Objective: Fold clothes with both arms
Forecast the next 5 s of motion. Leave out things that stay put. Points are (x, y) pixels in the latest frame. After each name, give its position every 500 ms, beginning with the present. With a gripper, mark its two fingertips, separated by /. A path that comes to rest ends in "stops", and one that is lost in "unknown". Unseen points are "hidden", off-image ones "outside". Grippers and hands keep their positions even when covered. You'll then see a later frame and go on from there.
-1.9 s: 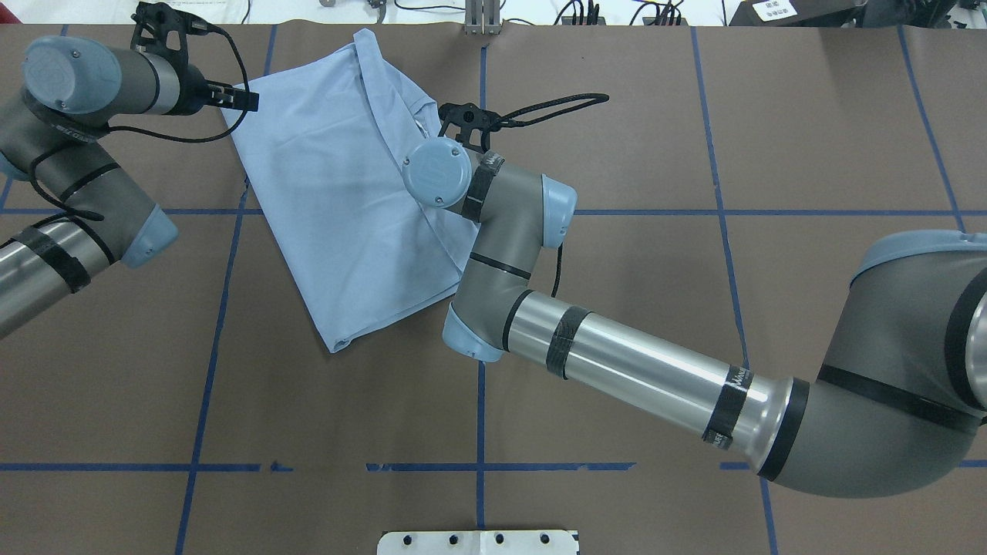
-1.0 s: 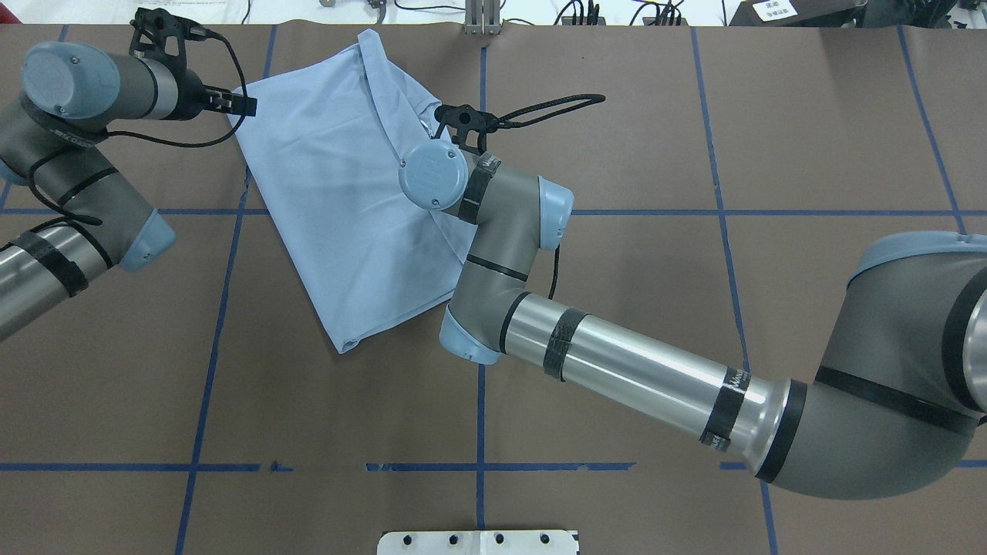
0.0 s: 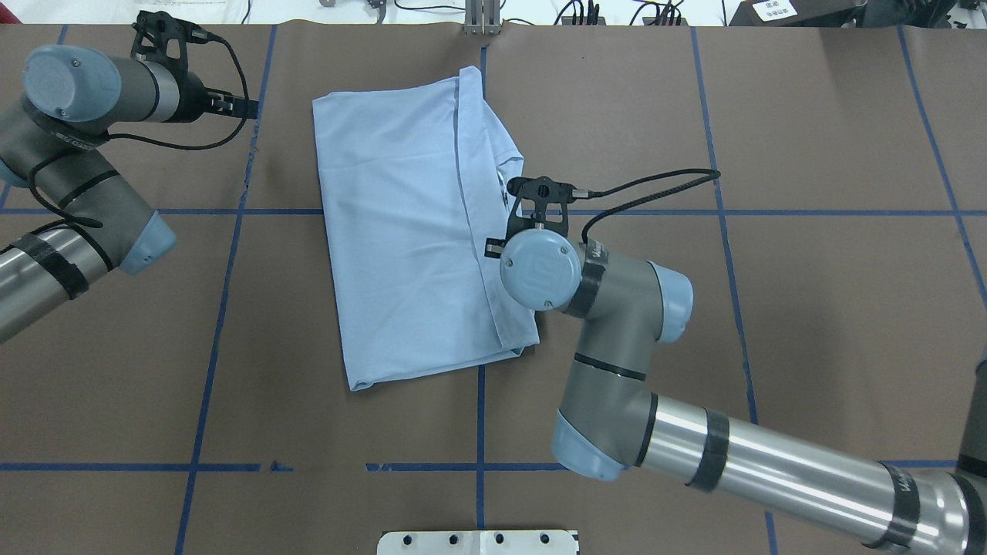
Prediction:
light blue shirt: (424, 233) (458, 256) (480, 271) stops
robot's right gripper: (525, 247)/(527, 247) (566, 295)/(568, 295) (569, 304)/(586, 306) (533, 341)/(591, 336) (528, 403)/(585, 384) (544, 397)/(572, 385) (544, 400)/(568, 388) (539, 406)/(563, 394) (543, 408)/(559, 400) (551, 403)/(551, 403) (561, 389)/(562, 389)

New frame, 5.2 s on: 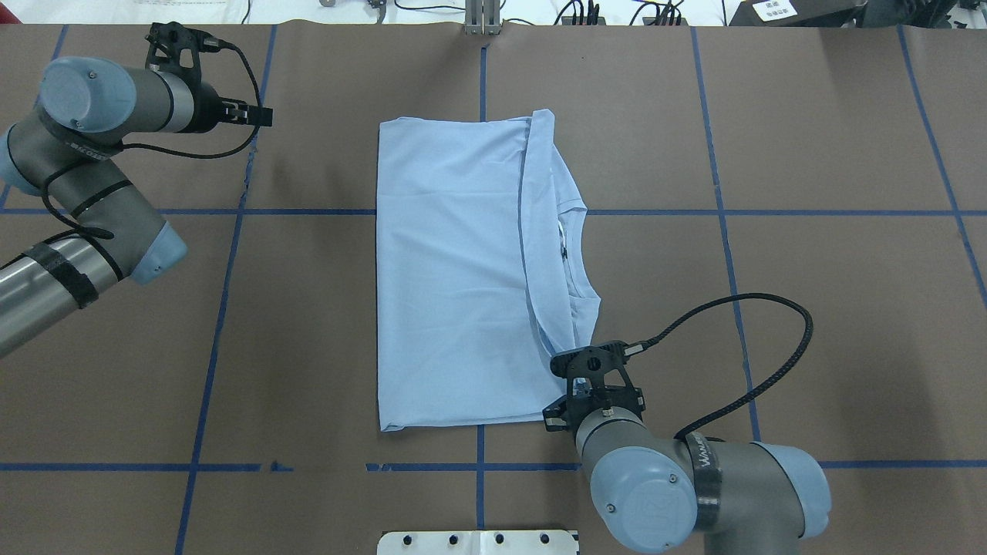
robot's left gripper: (220, 106)/(270, 116) (221, 108)/(271, 118) (225, 112)/(274, 122) (228, 115)/(277, 125) (231, 119)/(280, 130) stops
robot's right gripper: (579, 390)/(580, 390) (610, 410)/(611, 410) (602, 417)/(618, 418) (571, 401)/(632, 397) (565, 389)/(620, 377) (578, 382)/(593, 378) (578, 377)/(593, 373) (581, 374)/(590, 372) (581, 377)/(590, 375) (585, 373)/(586, 373) (605, 371)/(605, 371)

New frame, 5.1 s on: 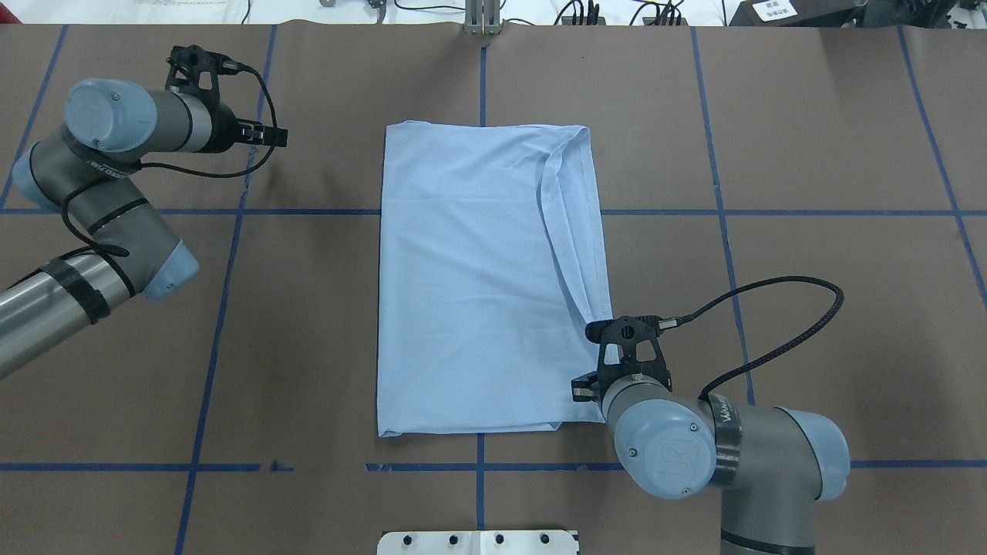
robot's left gripper: (236, 127)/(285, 137) (238, 128)/(286, 139) (244, 125)/(292, 135) (273, 172)/(320, 173) (316, 308)/(361, 295) (358, 406)/(394, 383) (374, 431)/(403, 410) (378, 440)/(408, 420) (390, 442)/(419, 423) stops
robot's right gripper: (609, 372)/(609, 372) (620, 378)/(623, 378) (589, 372)/(632, 372) (570, 353)/(630, 358) (586, 334)/(638, 357) stops

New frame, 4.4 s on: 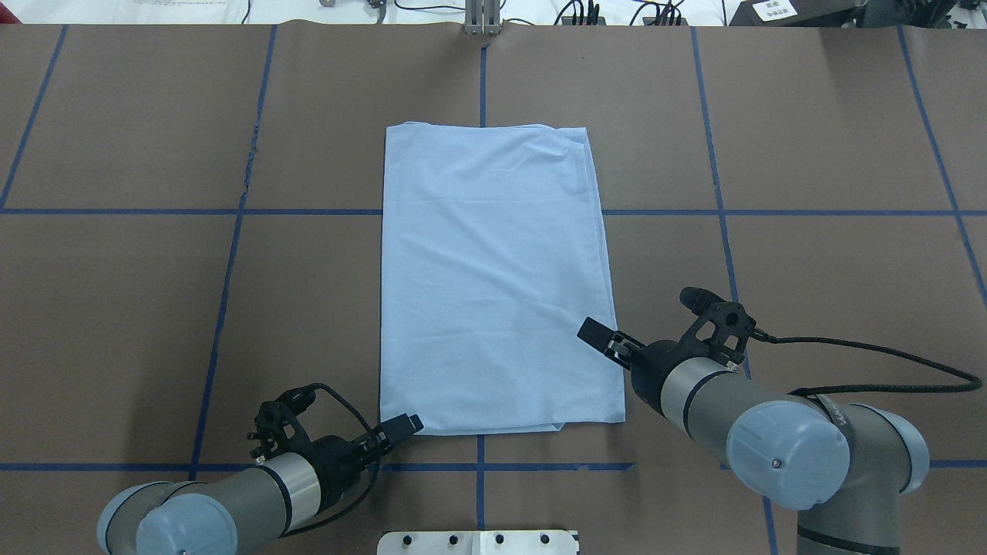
robot's left gripper: (391, 440)/(420, 421) (389, 437)/(419, 417) (389, 433)/(417, 414) (394, 428)/(412, 417) (404, 424)/(406, 423) stops
robot's right gripper: (586, 326)/(635, 353) (586, 327)/(636, 354) (586, 327)/(636, 354) (587, 328)/(636, 355) (585, 344)/(627, 376) (568, 372)/(606, 405) (553, 376)/(588, 408) stops

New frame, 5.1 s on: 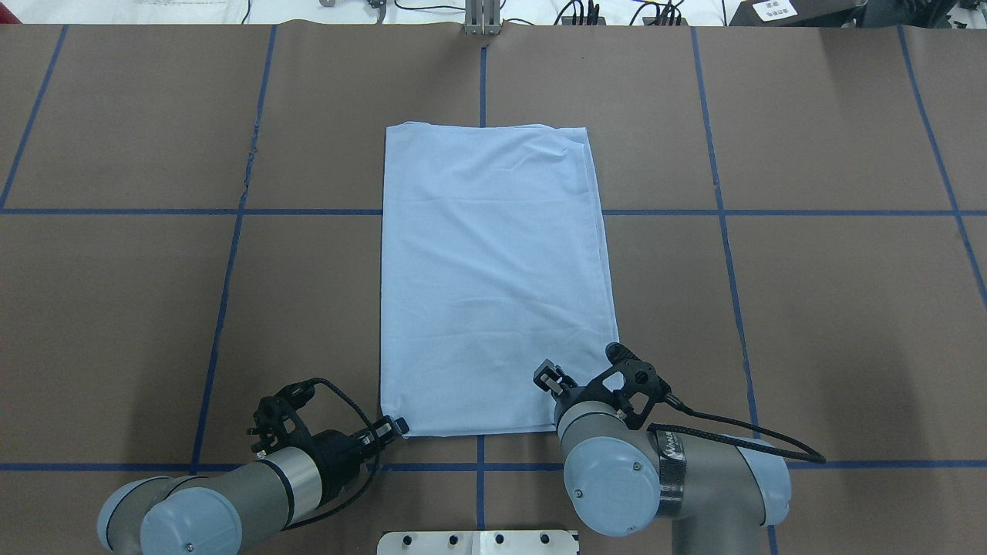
light blue shirt: (497, 281) (497, 281) (497, 281) (496, 281) (496, 283) (494, 289) (489, 304) (485, 319) (482, 298) (480, 290) (479, 284)
robot's left gripper: (404, 424)/(406, 423) (404, 424)/(406, 423) (404, 425)/(406, 423) (404, 425)/(406, 424) (405, 425)/(407, 424) (410, 423)/(412, 421) (390, 436)/(393, 434) (373, 385)/(376, 384) (389, 302)/(392, 300) (386, 276)/(389, 275) (388, 233)/(390, 232)
robot's right gripper: (555, 373)/(591, 404) (557, 374)/(592, 404) (557, 371)/(589, 401) (557, 374)/(572, 388) (561, 376)/(562, 378) (552, 367)/(553, 369) (559, 385)/(562, 388) (565, 384)/(567, 386) (552, 333)/(554, 334) (529, 269)/(531, 270) (520, 238)/(522, 239)

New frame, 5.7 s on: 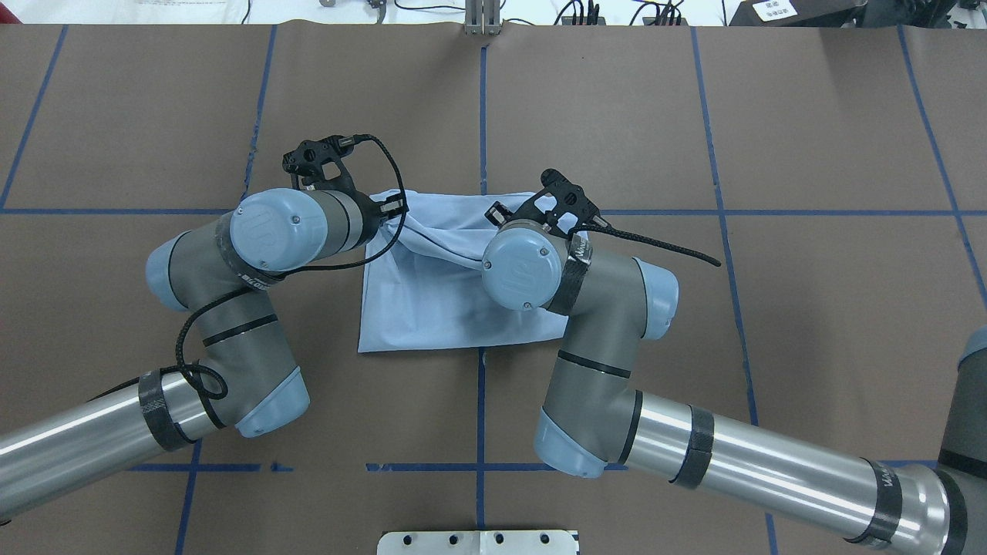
robot's left gripper: (384, 213)/(387, 213) (385, 213)/(388, 211) (367, 223)/(409, 212) (356, 225)/(408, 213) (355, 225)/(407, 213) (355, 226)/(407, 213) (354, 226)/(406, 213) (355, 231)/(407, 218) (360, 236)/(411, 225) (350, 223)/(401, 217) (348, 211)/(399, 210)
robot's right gripper: (525, 231)/(526, 232) (530, 222)/(537, 228) (508, 216)/(544, 233) (481, 265)/(537, 275) (489, 274)/(544, 275) (507, 233)/(560, 232) (550, 155)/(602, 152) (531, 135)/(585, 134) (529, 136)/(584, 137) (533, 139)/(589, 139) (536, 140)/(592, 141)

